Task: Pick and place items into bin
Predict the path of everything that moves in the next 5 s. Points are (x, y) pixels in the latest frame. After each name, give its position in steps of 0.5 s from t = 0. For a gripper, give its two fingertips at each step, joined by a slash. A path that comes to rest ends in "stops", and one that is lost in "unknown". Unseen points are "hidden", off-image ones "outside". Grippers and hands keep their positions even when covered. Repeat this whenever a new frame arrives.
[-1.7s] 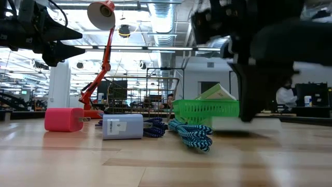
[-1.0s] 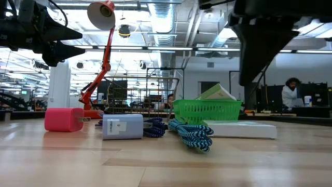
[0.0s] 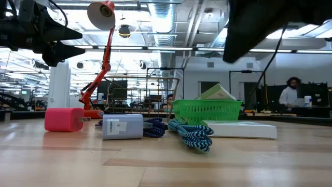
white card reader box: (239, 129) (239, 129) (239, 129) (239, 129) (239, 129) (239, 129) (239, 129) (238, 129) (238, 128) (237, 123) (237, 106)
robot's left gripper: (85, 51)/(82, 37) (85, 51)/(82, 31) (84, 55)/(85, 33) (80, 62)/(85, 42) (84, 37)/(76, 8) (106, 23)/outside (134, 20)/outside (140, 10)/outside (140, 10)/outside (141, 9)/(137, 1) (144, 13)/(141, 6)
robot's right gripper: (228, 61)/(228, 61) (222, 9)/(222, 9) outside outside outside (290, 15)/(290, 15) (289, 79)/(289, 79) (259, 100)/(259, 100) (264, 127)/(264, 127) (271, 131)/(271, 131) (295, 144)/(295, 144)

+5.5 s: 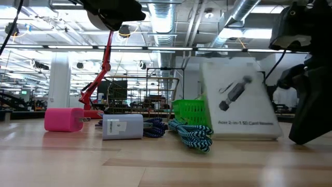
white card reader box: (238, 100) (235, 110) (232, 120) (231, 126) (233, 126) (233, 126) (233, 126) (231, 126) (228, 128) stops
robot's left gripper: (146, 16)/(143, 9) (156, 52)/(152, 46) (169, 39)/(165, 33) (171, 43)/(168, 39) (174, 51)/(174, 45) (176, 73)/(178, 66) (195, 86)/(197, 76) (194, 89)/(197, 80) (189, 98)/(193, 90) (189, 101)/(193, 93) (191, 97)/(195, 88)
robot's right gripper: (299, 144)/(299, 144) (271, 125)/(271, 125) (254, 124)/(254, 124) (264, 130)/(264, 130) (268, 131)/(268, 131) (268, 131)/(268, 131) (268, 131)/(268, 131) (267, 137)/(267, 137) (265, 140)/(265, 140) (267, 141)/(267, 141) (270, 141)/(270, 141)

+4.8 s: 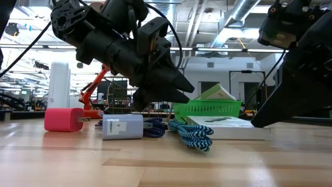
robot's left gripper: (190, 98)/(194, 90) (191, 97)/(195, 89) (191, 97)/(195, 88) (191, 97)/(195, 88) (191, 96)/(195, 88) (193, 93)/(196, 82) (189, 99)/(194, 89) (189, 99)/(194, 89) (186, 105)/(193, 93) (183, 111)/(191, 96) (184, 113)/(192, 100)

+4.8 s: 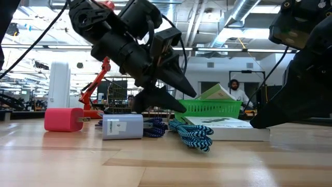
white card reader box: (226, 129) (226, 129) (226, 129) (226, 129) (226, 129) (230, 129) (232, 128) (234, 118) (239, 111) (220, 91) (202, 70)
robot's left gripper: (187, 109)/(196, 96) (183, 114)/(191, 101) (183, 114)/(192, 102) (179, 116)/(188, 100) (180, 113)/(190, 103) (190, 133)/(201, 122) (196, 130)/(207, 116) (206, 117)/(211, 109) (218, 95)/(219, 91) (210, 46)/(211, 43) (186, 48)/(187, 48)
robot's right gripper: (269, 146)/(269, 146) (269, 146)/(269, 146) (269, 146)/(269, 146) (269, 146)/(269, 146) (270, 146)/(270, 146) (273, 146)/(273, 146) (277, 147)/(277, 147) (278, 147)/(278, 147) (280, 143)/(280, 143) (302, 94)/(302, 94) (299, 93)/(299, 93)

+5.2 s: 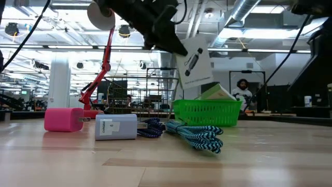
white card reader box: (195, 62) (199, 89) (202, 105) stops
robot's left gripper: (186, 53)/(187, 53) (191, 48)/(193, 48) (190, 32)/(194, 25) outside outside (56, 74)/(39, 73) (48, 101)/(25, 100) (62, 101)/(44, 100) (68, 101)/(47, 100) (74, 102)/(51, 101) (65, 124)/(38, 128)
robot's right gripper: (293, 94)/(293, 94) (293, 96)/(293, 96) (290, 96)/(290, 96) (246, 93)/(246, 93) (235, 91)/(235, 91) (234, 90)/(234, 90) (235, 91)/(235, 91) (238, 92)/(238, 92) (241, 93)/(241, 93) stops

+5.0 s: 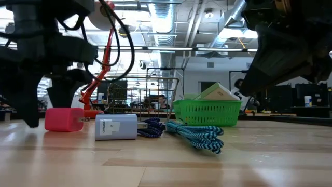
pink wall charger: (65, 119) (65, 119) (65, 119) (65, 119) (83, 97) (101, 75) (120, 48) (140, 8) stops
robot's left gripper: (65, 124)/(38, 128) (68, 122)/(39, 125) (73, 120)/(43, 124) (76, 119)/(49, 123) (69, 120)/(56, 122) (89, 101)/(79, 104) (121, 47)/(116, 50) (138, 9)/(135, 9) (139, 8)/(135, 9) (140, 11)/(137, 12) (139, 11)/(136, 12)
robot's right gripper: (243, 94)/(243, 94) (246, 97)/(246, 97) (246, 97)/(246, 97) (246, 97)/(246, 97) (244, 96)/(244, 96) (199, 60)/(199, 60) (178, 28)/(178, 28) outside/(172, 8) outside/(167, 17) outside/(150, 19) outside/(145, 15)

